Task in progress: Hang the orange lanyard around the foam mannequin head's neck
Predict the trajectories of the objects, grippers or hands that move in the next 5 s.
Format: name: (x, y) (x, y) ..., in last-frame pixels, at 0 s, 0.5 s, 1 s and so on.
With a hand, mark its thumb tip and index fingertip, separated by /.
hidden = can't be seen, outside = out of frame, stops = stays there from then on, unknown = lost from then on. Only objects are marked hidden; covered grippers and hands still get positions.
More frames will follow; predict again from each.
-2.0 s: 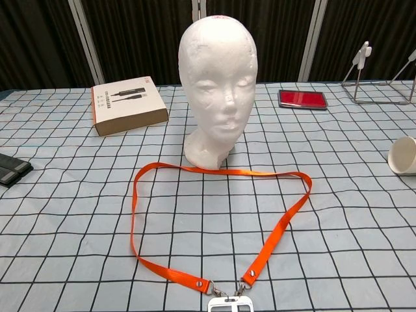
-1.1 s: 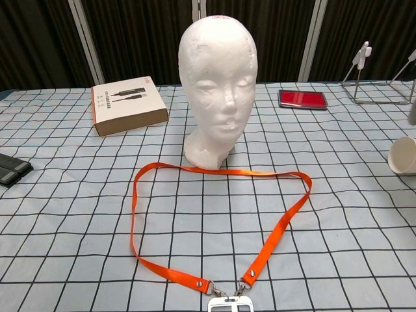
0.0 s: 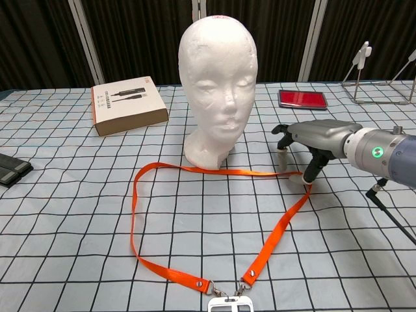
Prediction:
orange lanyard with badge holder: (222, 235) (222, 235) (224, 235) (228, 234) (229, 233) (230, 233) (232, 232) (233, 231) (233, 226) (232, 217) (224, 187)
left robot hand: outside outside outside (0, 123)/(26, 85) (84, 144)/(102, 118) (143, 167)/(154, 151) (161, 175)/(169, 165) (167, 176)/(171, 172) (153, 164)/(156, 162) (131, 145)/(134, 141) (117, 83)/(121, 80)
right robot hand: (290, 177)/(283, 171) (293, 177)/(291, 173) (300, 172)/(297, 170) (309, 166)/(306, 164) (310, 161)/(307, 159) (311, 161)/(309, 159) (315, 158)/(312, 156) (317, 156)/(314, 154) (319, 150)/(316, 148) (323, 141)/(319, 138) (317, 83)/(311, 83)

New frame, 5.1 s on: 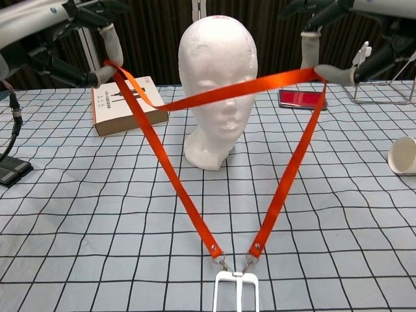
orange lanyard with badge holder: (222, 180) (218, 130) (220, 102) (223, 98) (234, 128) (241, 148) stops
left robot hand: (115, 68)/(118, 66) (123, 31)/(125, 28) (124, 15)/(125, 12) (132, 20)/(133, 15) (137, 37)/(136, 8) (99, 48)/(99, 0) outside outside outside outside outside
right robot hand: (315, 69)/(309, 70) (301, 14)/(298, 13) (317, 0)/(312, 0) (309, 1)/(306, 0) (303, 18)/(299, 0) (353, 12)/(346, 0) (385, 45)/(362, 50) (384, 119)/(334, 133) (304, 157)/(265, 169) (282, 171)/(247, 182) (280, 186)/(245, 198)

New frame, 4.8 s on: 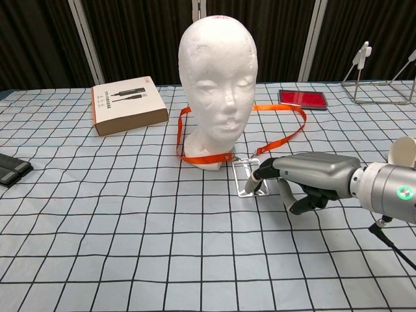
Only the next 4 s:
orange lanyard with badge holder: (241, 148) (240, 153) (239, 165) (239, 165) (239, 165) (239, 169) (237, 182) (237, 185) (237, 186)
right robot hand: (281, 179)/(247, 192) (280, 195)/(243, 207) (285, 222)/(243, 238) (289, 239)/(240, 257) (280, 211)/(239, 225) (282, 225)/(242, 239) (304, 231)/(262, 244) (374, 138)/(345, 140) (415, 81)/(395, 77)

